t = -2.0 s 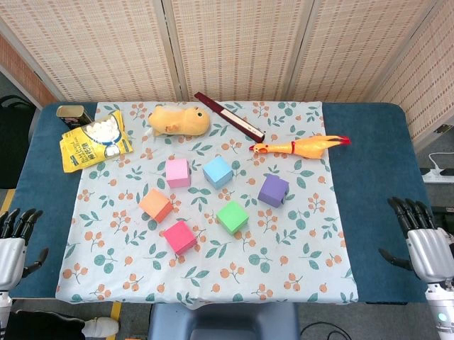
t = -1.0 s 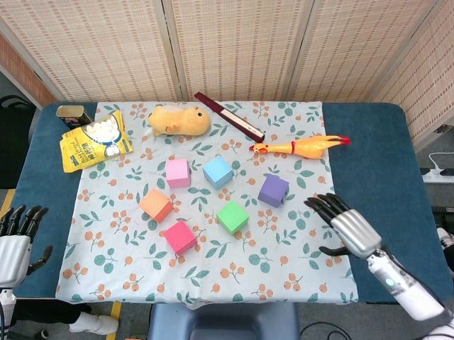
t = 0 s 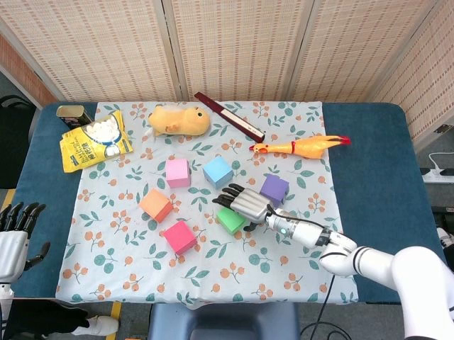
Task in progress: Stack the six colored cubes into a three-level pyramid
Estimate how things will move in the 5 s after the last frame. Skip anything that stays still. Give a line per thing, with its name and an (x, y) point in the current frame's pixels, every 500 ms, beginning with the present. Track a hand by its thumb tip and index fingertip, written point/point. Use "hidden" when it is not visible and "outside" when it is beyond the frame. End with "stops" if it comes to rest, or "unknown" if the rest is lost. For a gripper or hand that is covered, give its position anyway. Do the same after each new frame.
green cube: (233, 217) (227, 210) (218, 205) (214, 204) stops
purple cube: (273, 191) (273, 191) (273, 191) (273, 191) (273, 191) (273, 191) (273, 191) (269, 192) (253, 197) (236, 202) (236, 203)
left robot hand: (49, 242)/(45, 205) (50, 244)/(46, 206) (51, 245)/(47, 207) (52, 245)/(48, 208) (53, 245)/(50, 207) (57, 245)/(55, 208) (60, 248)/(58, 211) stops
right robot hand: (245, 229)/(213, 200) (232, 222)/(213, 194) (219, 218)/(209, 190) (213, 218)/(206, 182) (225, 211)/(218, 169) (267, 197)/(270, 153) (270, 204)/(274, 166) (264, 203)/(261, 175) (250, 207)/(242, 181) (233, 212)/(223, 187) (231, 215)/(223, 188)

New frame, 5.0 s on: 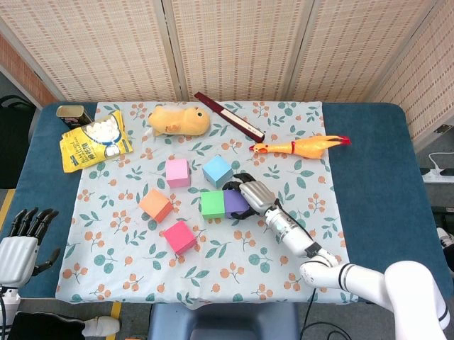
left robot hand: (60, 249)/(58, 211) (60, 249)/(58, 212) (60, 249)/(59, 212) (61, 249)/(60, 212) (61, 249)/(60, 212) (62, 249)/(60, 212) (63, 248)/(61, 212) (70, 244)/(72, 209) (98, 220)/(109, 193) (119, 205)/(137, 178) (138, 208)/(157, 183)
right robot hand: (231, 215)/(223, 188) (233, 213)/(226, 186) (230, 216)/(223, 190) (229, 215)/(223, 189) (228, 216)/(221, 187) (228, 217)/(221, 180) (228, 215)/(222, 178) (243, 207)/(236, 166) (300, 192)/(302, 144) (325, 193)/(331, 146) (333, 195)/(340, 151)

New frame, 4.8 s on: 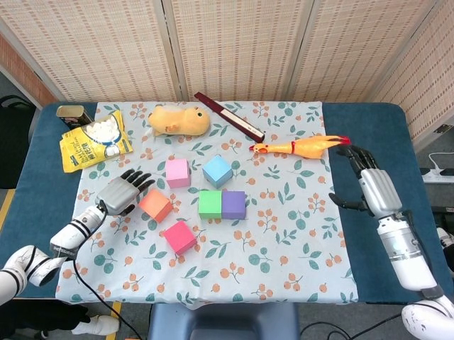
orange cube: (156, 205) (161, 206) (162, 200) (157, 201) (163, 203) (167, 204) (167, 204) (172, 200) (180, 201) (185, 204) (187, 205)
left robot hand: (134, 206)/(154, 181) (144, 211)/(161, 187) (149, 208)/(162, 184) (147, 211)/(153, 186) (155, 216)/(162, 186) (157, 215)/(165, 181) (160, 215)/(171, 186) (166, 211)/(175, 184) (174, 212)/(182, 186) (180, 214)/(188, 189) (183, 215)/(191, 190)
right robot hand: (330, 195)/(336, 151) (337, 196)/(345, 152) (342, 197)/(350, 154) (346, 198)/(355, 155) (350, 198)/(360, 156) (355, 198)/(365, 157) (355, 199)/(367, 157) (357, 199)/(368, 157) (359, 199)/(371, 157) (361, 200)/(374, 157) (363, 200)/(376, 158)

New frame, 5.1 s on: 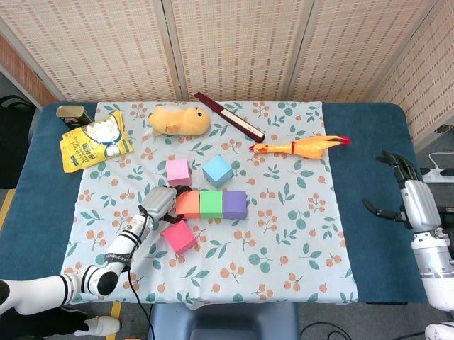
left robot hand: (183, 215)/(192, 190) (184, 215)/(192, 190) (184, 215)/(193, 190) (183, 214)/(192, 189) (183, 214)/(193, 188) (181, 213)/(191, 183) (172, 212)/(182, 178) (157, 194)/(166, 164) (157, 181)/(167, 151) (166, 181)/(177, 149) (173, 184)/(184, 153)

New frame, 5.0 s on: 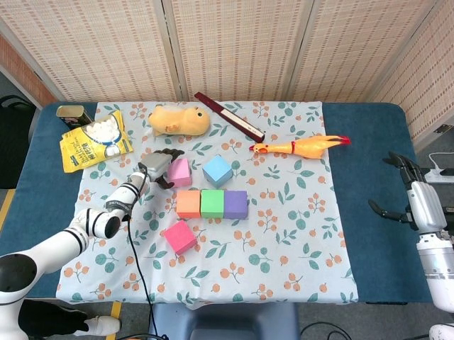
light pink cube: (179, 173) (178, 171) (183, 166) (191, 177) (199, 190) (201, 197) stops
left robot hand: (173, 184)/(184, 153) (173, 179)/(181, 156) (177, 176)/(185, 150) (185, 189)/(195, 161) (193, 203)/(204, 175) (196, 209)/(206, 181) (195, 209)/(205, 182) (193, 208)/(202, 180) (192, 208)/(202, 180) (192, 209)/(203, 180) (192, 209)/(205, 176)
right robot hand: (369, 200)/(382, 159) (370, 201)/(384, 159) (369, 200)/(383, 158) (370, 203)/(385, 160) (371, 205)/(385, 162) (372, 205)/(386, 163) (374, 205)/(388, 163) (374, 205)/(388, 163) stops

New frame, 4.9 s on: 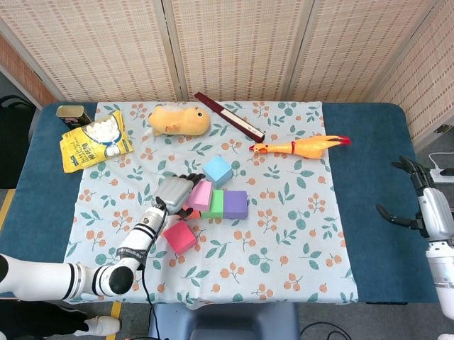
left robot hand: (192, 210)/(205, 176) (193, 208)/(206, 177) (195, 208)/(205, 180) (195, 207)/(203, 180) (195, 207)/(203, 180) (194, 208)/(202, 176) (194, 211)/(204, 173) (186, 202)/(193, 162) (146, 182)/(147, 141) (117, 193)/(116, 157) (104, 204)/(104, 169)
right robot hand: (377, 205)/(392, 164) (377, 206)/(392, 164) (377, 206)/(393, 164) (378, 206)/(393, 164) (378, 206)/(393, 164) (377, 206)/(393, 164) (378, 206)/(393, 164) (375, 206)/(388, 165) (350, 211)/(355, 169) (298, 200)/(291, 163) (260, 180)/(242, 144)

